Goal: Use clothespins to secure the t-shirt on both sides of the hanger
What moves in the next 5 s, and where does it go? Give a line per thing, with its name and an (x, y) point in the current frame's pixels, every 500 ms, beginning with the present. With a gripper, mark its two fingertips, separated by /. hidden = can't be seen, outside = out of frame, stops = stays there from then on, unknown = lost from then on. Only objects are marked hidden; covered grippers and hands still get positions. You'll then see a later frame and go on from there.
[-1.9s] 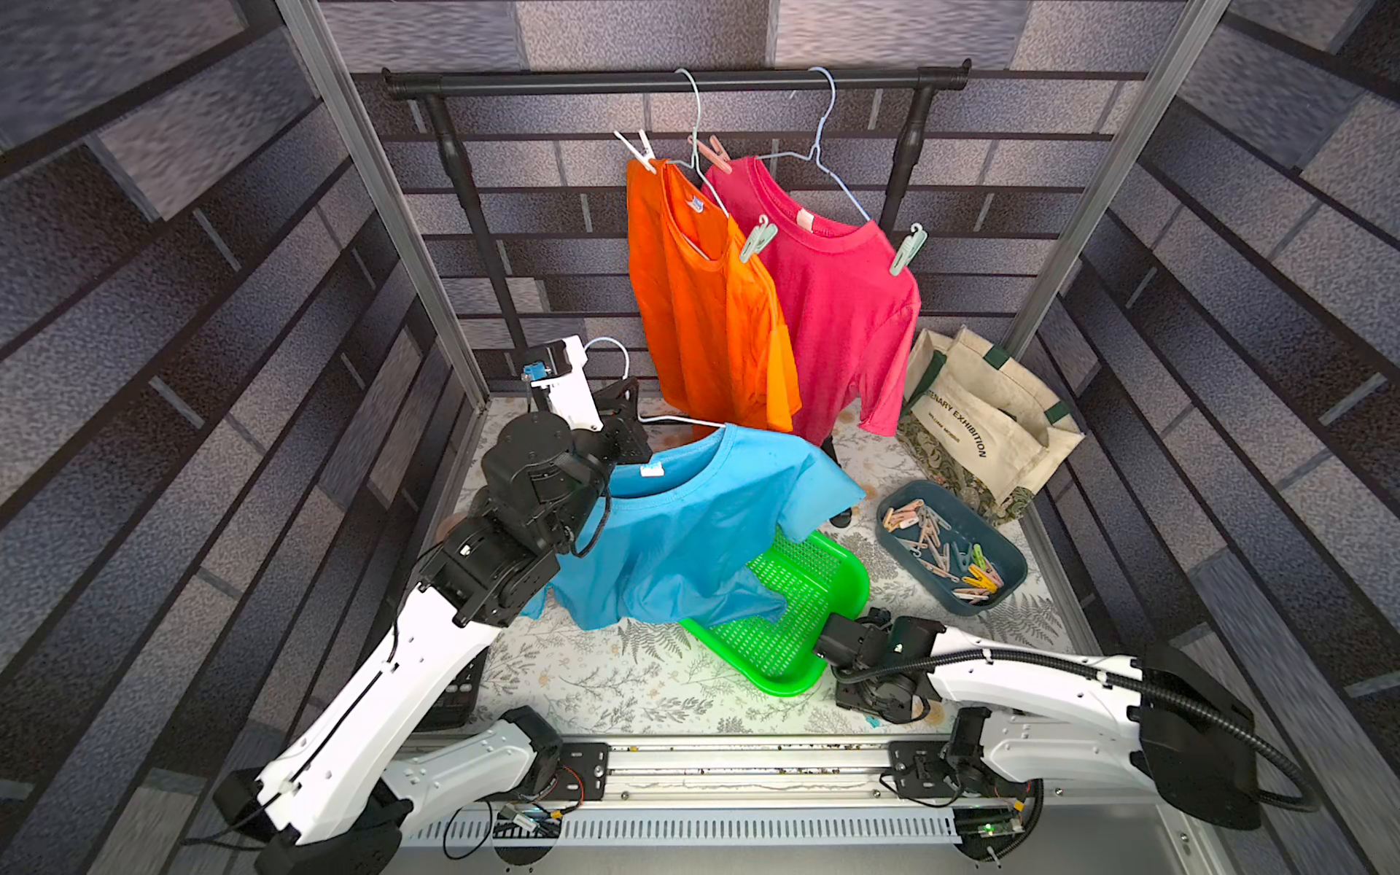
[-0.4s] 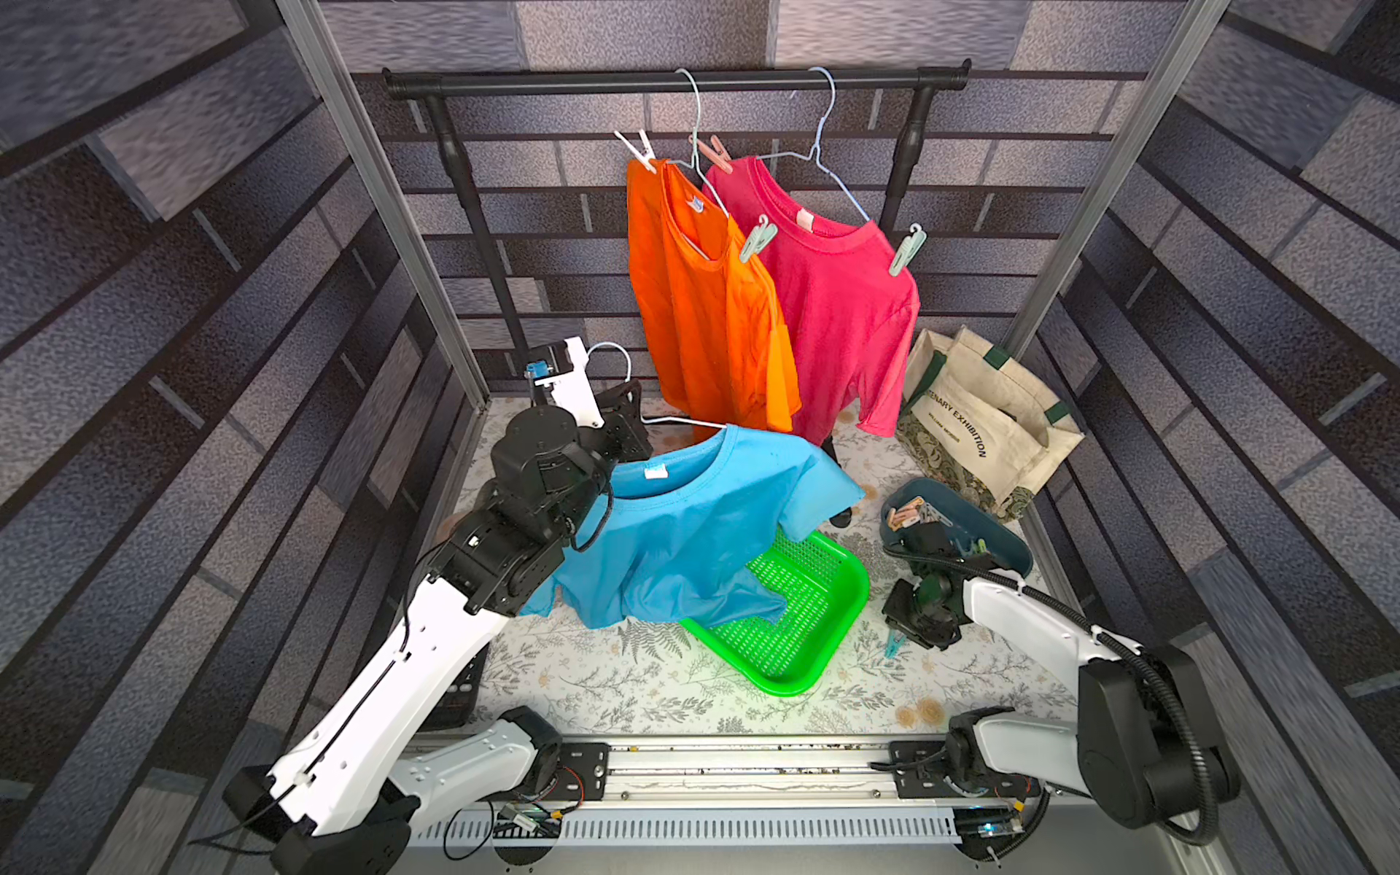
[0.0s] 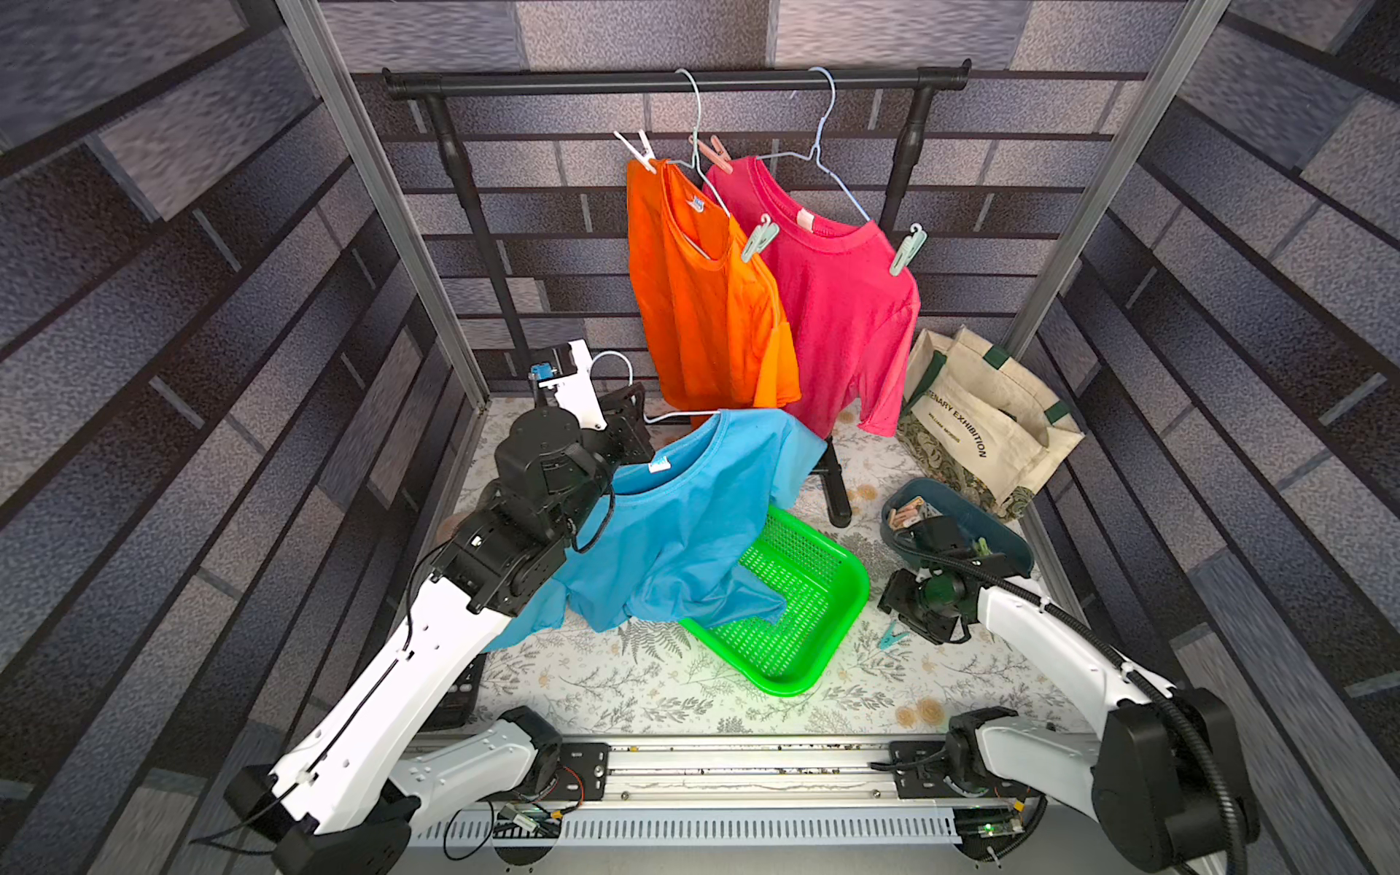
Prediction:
blue t-shirt: (656, 532) (656, 536) (656, 536) (669, 545) (688, 559) (696, 565) (698, 566) (700, 567) (700, 557) (652, 525) (645, 507)
white wire hanger: (632, 437) (639, 442) (639, 442) (652, 452) (672, 468) (680, 475) (681, 476) (682, 477) (679, 462) (610, 424) (547, 424)
turquoise clothespin: (888, 637) (888, 637) (888, 637) (875, 572) (855, 474) (835, 469) (834, 481) (833, 494) (826, 478) (722, 370) (580, 332)
robot's left gripper: (635, 389)/(641, 388) (646, 392)/(650, 391) (647, 392)/(650, 391) (660, 396)/(663, 396) (686, 424)/(689, 425) (699, 434)/(702, 436) (701, 436)/(703, 438) (701, 436)/(703, 438) (703, 425)/(705, 426) (608, 377)/(612, 376) (505, 387)/(508, 384)
robot's right gripper: (881, 607)/(911, 626) (875, 639)/(908, 661) (885, 623)/(898, 630) (896, 564)/(901, 567) (867, 417)/(869, 417) (842, 457)/(842, 455) (840, 479)/(840, 476) (845, 479)/(845, 477) (837, 509)/(836, 488) (914, 462)/(957, 464) (939, 534)/(965, 542)

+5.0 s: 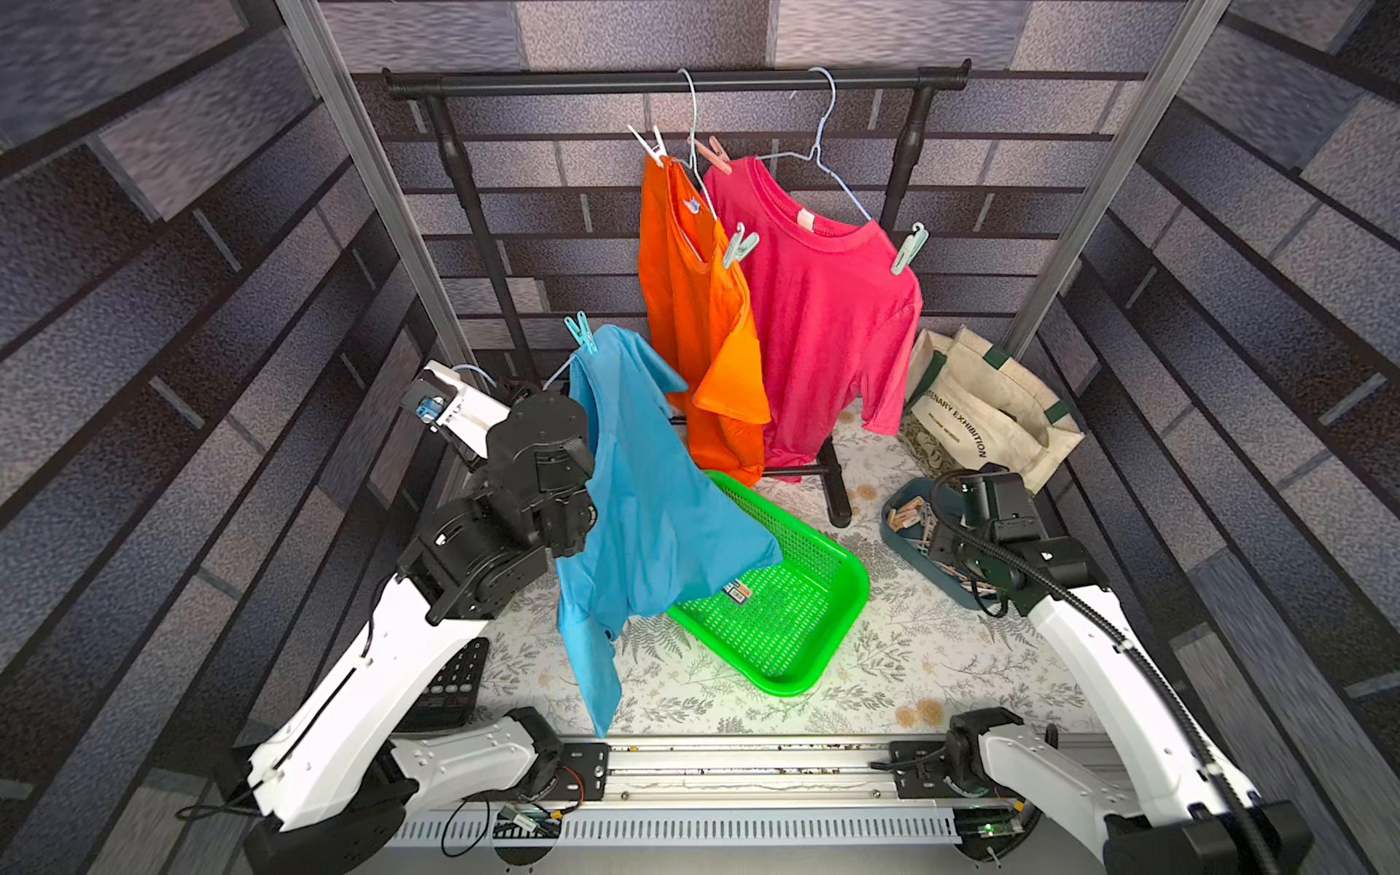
white wire hanger: (547, 424) (573, 442) (587, 435) stops
turquoise clothespin: (580, 332) (593, 346) (589, 346) (593, 346) (594, 346) (591, 348) stops
robot's left gripper: (505, 387)/(508, 384) (537, 394)/(540, 391) (548, 391)/(551, 388) (552, 392)/(554, 388) (552, 392)/(555, 389) (551, 394)/(554, 391) (541, 400)/(544, 396) (539, 401)/(542, 398) (549, 402)/(552, 399) stops
robot's right gripper: (939, 534)/(965, 542) (921, 527)/(929, 532) (906, 492)/(919, 503) (902, 493)/(916, 504) (899, 508)/(907, 516) (910, 503)/(912, 505) (942, 515)/(944, 516) (925, 505)/(949, 518) (932, 527)/(943, 533) (927, 505)/(940, 513) (930, 508)/(940, 514)

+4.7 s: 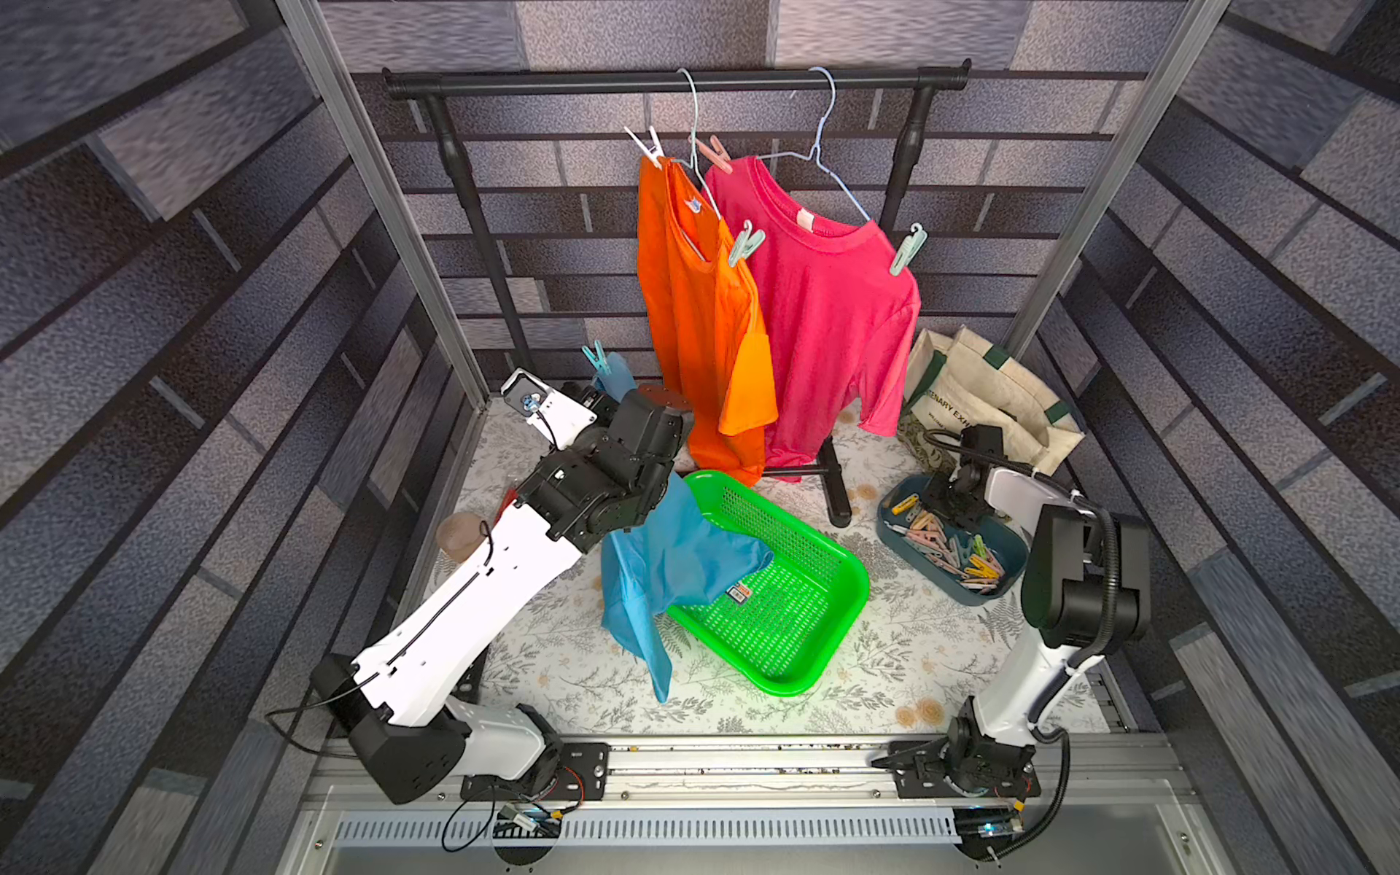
pale orange clothespin: (930, 534) (932, 533) (933, 532) (903, 591) (882, 640) (883, 632) (886, 607) (859, 579) (714, 545) (644, 528) (628, 533)
robot's right gripper: (926, 506)/(942, 515) (930, 511)/(936, 514) (947, 492)/(948, 493) (905, 582)/(907, 583) (878, 618)/(907, 627) (868, 640)/(892, 647) (883, 631)/(895, 635) (894, 538)/(899, 539) (715, 518)/(721, 514) (640, 520)/(646, 516) (625, 530)/(631, 526)

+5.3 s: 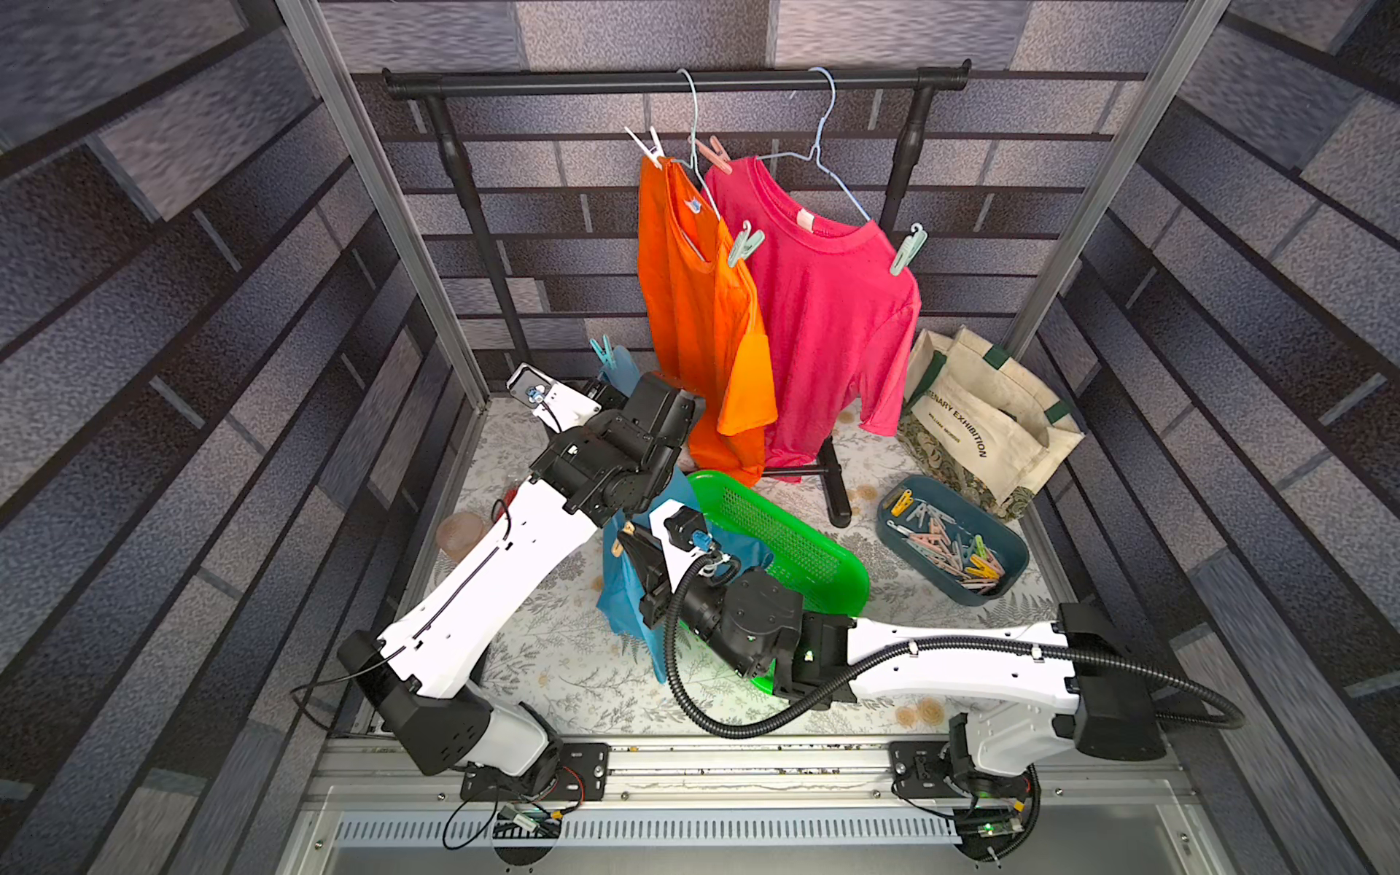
blue t-shirt: (661, 521) (652, 525) (612, 547) (626, 553) (639, 560) (652, 567) (652, 476) (652, 386) (652, 295) (643, 314) (611, 312)
white wire hanger: (597, 433) (575, 448) (595, 442) (610, 453) (626, 464) (641, 475) (647, 358) (653, 241) (658, 125) (629, 161) (616, 170)
turquoise clothespin: (604, 352) (595, 363) (691, 387) (718, 428) (745, 469) (772, 510) (765, 417) (758, 324) (750, 232) (690, 261) (659, 272)
pale orange clothespin: (623, 536) (591, 558) hidden hidden hidden hidden hidden hidden (560, 72) (555, 125) (562, 127)
robot's left gripper: (555, 397)/(558, 394) (540, 406)/(542, 403) (588, 387)/(592, 386) (655, 428)/(658, 429) (661, 439)/(664, 441) (655, 431)/(662, 436) (523, 381)/(594, 371) (479, 419)/(552, 397) (459, 454)/(532, 428) (465, 463)/(537, 438) (471, 466)/(542, 440)
robot's right gripper: (620, 534)/(626, 530) (602, 571)/(644, 526) (711, 555)/(737, 507) (817, 528)/(841, 496) (783, 532)/(790, 509) (774, 544)/(774, 542) (779, 509)/(780, 508) (763, 412)/(764, 411) (737, 268)/(738, 268) (680, 284)/(682, 284) (629, 315)/(648, 309)

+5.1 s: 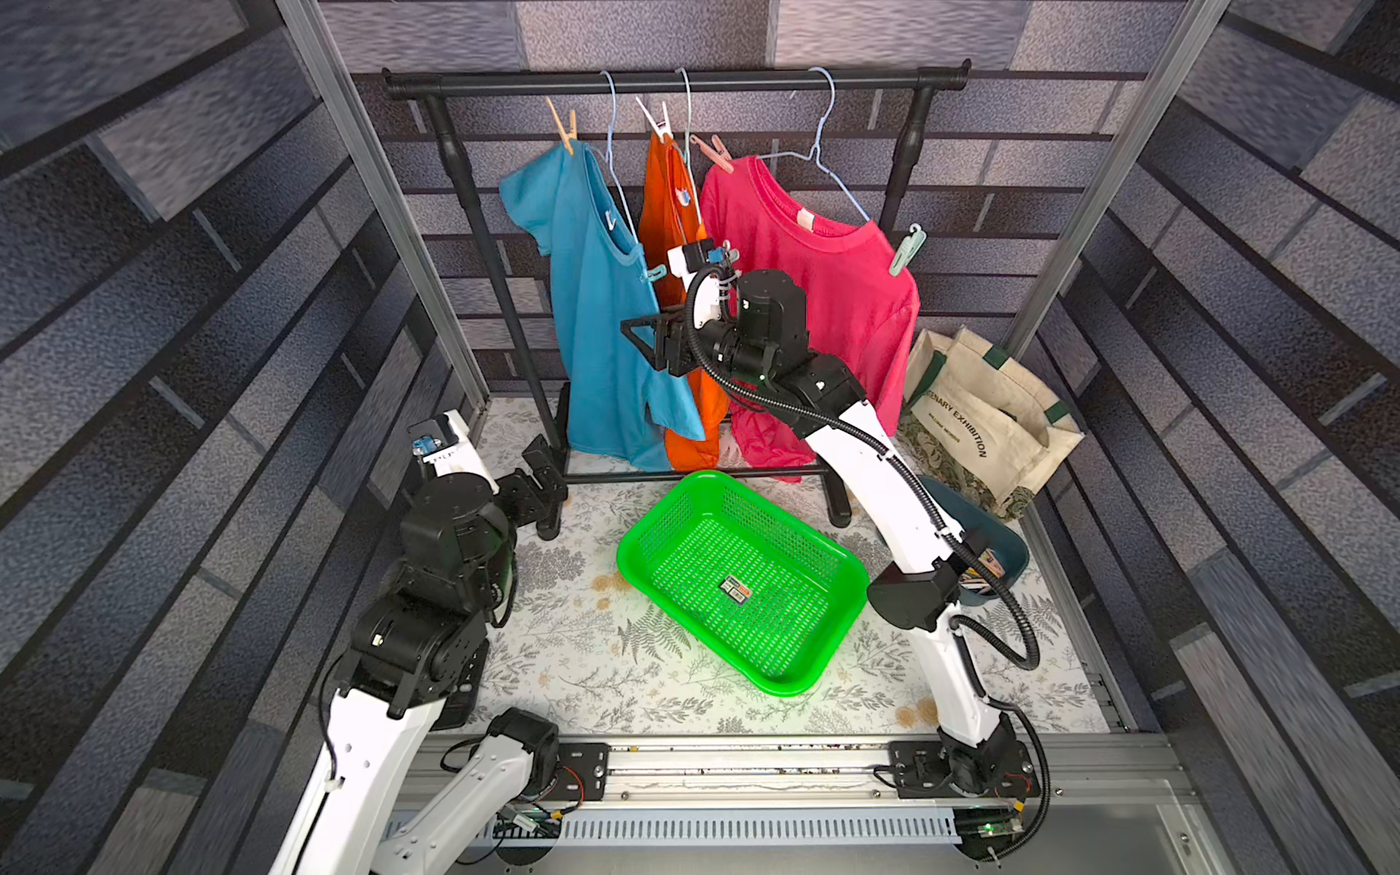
blue t-shirt: (604, 311) (629, 321) stops
pale orange clothespin: (564, 125) (599, 135) stops
robot's left gripper: (475, 466)/(545, 441) (496, 464)/(563, 440) (505, 480)/(569, 456) (437, 532)/(500, 492) (465, 545)/(527, 519) (476, 548)/(536, 524) (491, 554)/(546, 535) (494, 530)/(546, 514) (505, 530)/(557, 516) (528, 517)/(578, 509) (528, 518)/(578, 510)
robot's right gripper: (623, 325)/(650, 314) (704, 372)/(737, 352) (815, 474)/(863, 452) (892, 507)/(959, 510) (906, 547)/(969, 551) (899, 543)/(957, 548) (902, 525)/(958, 531) (888, 512)/(939, 514) stops

